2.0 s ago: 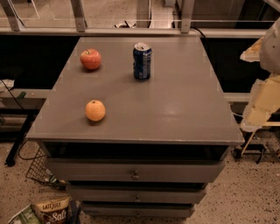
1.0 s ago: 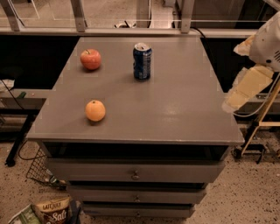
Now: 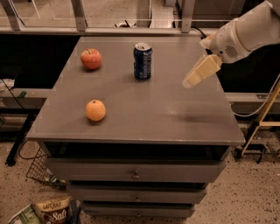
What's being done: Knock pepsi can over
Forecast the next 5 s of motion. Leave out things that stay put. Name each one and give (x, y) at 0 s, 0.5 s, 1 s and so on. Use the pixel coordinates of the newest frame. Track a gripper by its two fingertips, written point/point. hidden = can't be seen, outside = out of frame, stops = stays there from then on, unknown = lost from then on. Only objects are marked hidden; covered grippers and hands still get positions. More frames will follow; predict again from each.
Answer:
blue Pepsi can: (142, 61) (142, 61) (142, 61) (142, 61) (142, 61) (142, 61) (142, 61) (142, 60) (142, 56) (147, 54) (156, 49)
robot gripper with cream fingers: (186, 84)/(201, 43) (184, 83)/(199, 42) (174, 79)/(192, 40) (159, 76)/(178, 41) (145, 79)/(166, 46) (142, 77)/(166, 48) (136, 74)/(161, 49) (130, 71)/(151, 50) (130, 65)/(138, 54) (137, 64)/(144, 52) (147, 60)/(151, 48)

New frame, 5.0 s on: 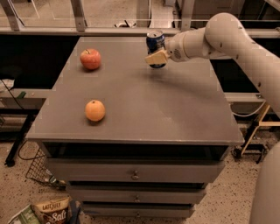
blue Pepsi can: (156, 49) (159, 50) (160, 57) (157, 66) (154, 73) (151, 77) (150, 77) (150, 79) (150, 81) stops
robot gripper with cream fingers: (147, 60)/(151, 48) (152, 63)/(155, 51) (157, 72)/(156, 58) (159, 81)/(157, 67) (158, 89)/(157, 74) (157, 91)/(156, 77) (156, 91)/(155, 77) (155, 92)/(154, 76) (157, 96)/(152, 68) (163, 97)/(151, 60) (173, 95)/(158, 56)

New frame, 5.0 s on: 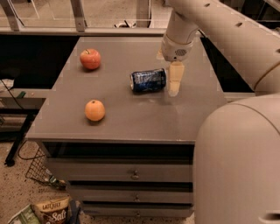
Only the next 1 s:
robot gripper with cream fingers: (173, 95)/(158, 56) (191, 90)/(177, 50) (212, 88)/(200, 45)

